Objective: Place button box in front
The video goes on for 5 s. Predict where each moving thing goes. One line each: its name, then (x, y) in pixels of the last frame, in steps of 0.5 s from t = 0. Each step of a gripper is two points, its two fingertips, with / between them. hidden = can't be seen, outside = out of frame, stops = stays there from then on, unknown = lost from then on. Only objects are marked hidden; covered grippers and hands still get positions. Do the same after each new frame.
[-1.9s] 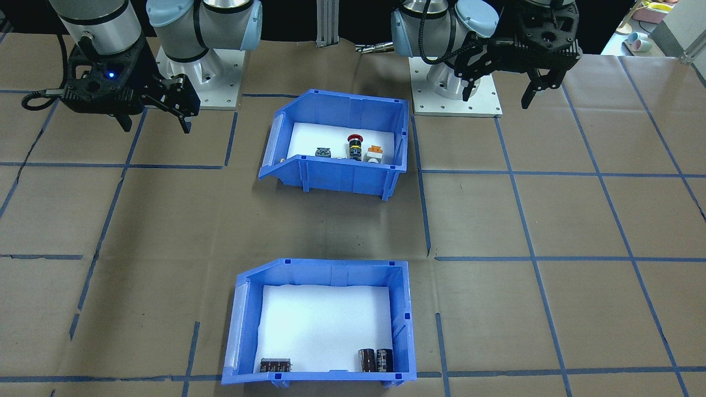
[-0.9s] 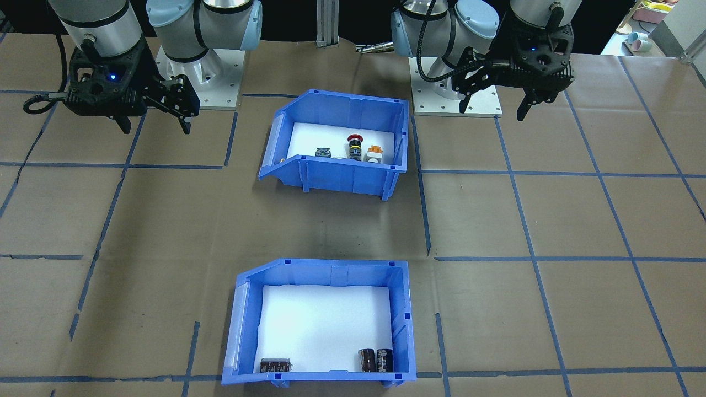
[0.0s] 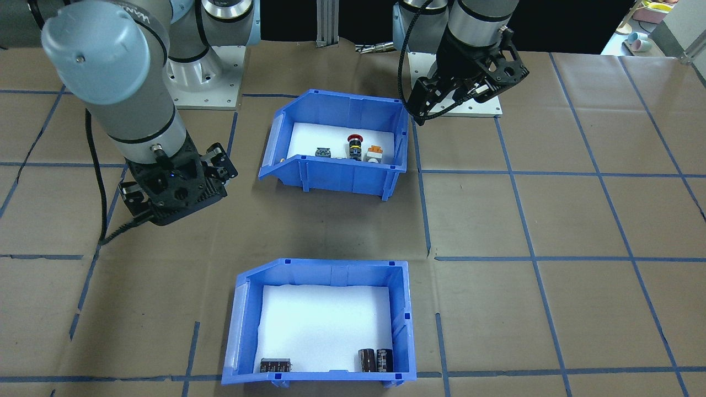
blue bin with push buttons: (336, 144) (336, 144) (336, 144) (336, 144) (336, 144) (337, 144) (338, 143) (343, 143) (347, 142) (356, 149) (363, 179)
blue bin with black capacitors: (321, 322) (321, 322) (321, 322) (321, 322) (321, 322) (323, 324) (323, 327) (249, 341) (175, 355) (107, 351) (64, 311)
left gripper: (152, 222)/(218, 198) (229, 265)/(277, 228) (284, 272)/(312, 233) (338, 276)/(343, 235) (348, 294)/(350, 256) (347, 294)/(348, 268) (343, 294)/(343, 281) (264, 310)/(266, 296) (185, 326)/(190, 312) (103, 321)/(110, 308) (35, 276)/(43, 264)
right gripper: (419, 125)/(482, 108) (402, 120)/(443, 95) (382, 111)/(409, 87) (362, 102)/(376, 80) (359, 110)/(367, 88) (357, 114)/(362, 98) (356, 118)/(359, 108) (358, 115)/(360, 106) (360, 112)/(362, 104) (365, 117)/(367, 109) (371, 142)/(373, 134)

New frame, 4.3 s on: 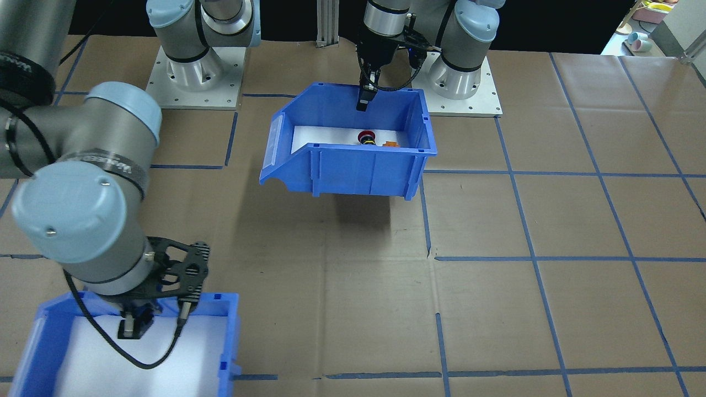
blue bin with push buttons: (351, 141) (367, 166) (347, 212) (324, 259) (312, 286) (310, 289) stops
blue bin with black capacitors: (125, 364) (69, 323) (64, 286) (65, 250) (72, 224) (88, 211) (103, 197) (130, 184) (160, 170) (192, 158) (230, 149)
left gripper: (131, 336)/(138, 322) (43, 290)/(50, 277) (34, 250)/(42, 239) (33, 210)/(40, 201) (41, 183)/(49, 175) (61, 170)/(69, 162) (81, 156)/(88, 149) (115, 143)/(121, 135) (153, 129)/(157, 122) (193, 118)/(196, 110) (236, 111)/(238, 103)
right gripper: (361, 110)/(363, 103) (374, 130)/(376, 122) (361, 173)/(362, 165) (345, 220)/(346, 210) (337, 245)/(340, 231) (339, 247)/(344, 225) (342, 249)/(349, 219) (352, 222)/(377, 202) (366, 186)/(412, 183) (382, 154)/(442, 162) (403, 131)/(461, 140)

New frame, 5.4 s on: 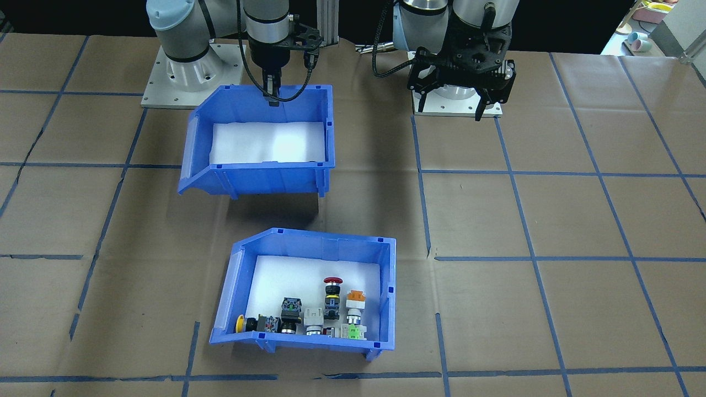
blue bin with black capacitors: (261, 141) (285, 148) (289, 151) stops
left gripper: (272, 105)/(274, 97) (297, 113)/(297, 105) (300, 117)/(300, 109) (301, 121)/(301, 113) (291, 118)/(298, 99) (237, 127)/(263, 106) (160, 145)/(212, 125) (138, 141)/(196, 130) (133, 131)/(190, 129) (128, 121)/(185, 129) (126, 121)/(183, 130)

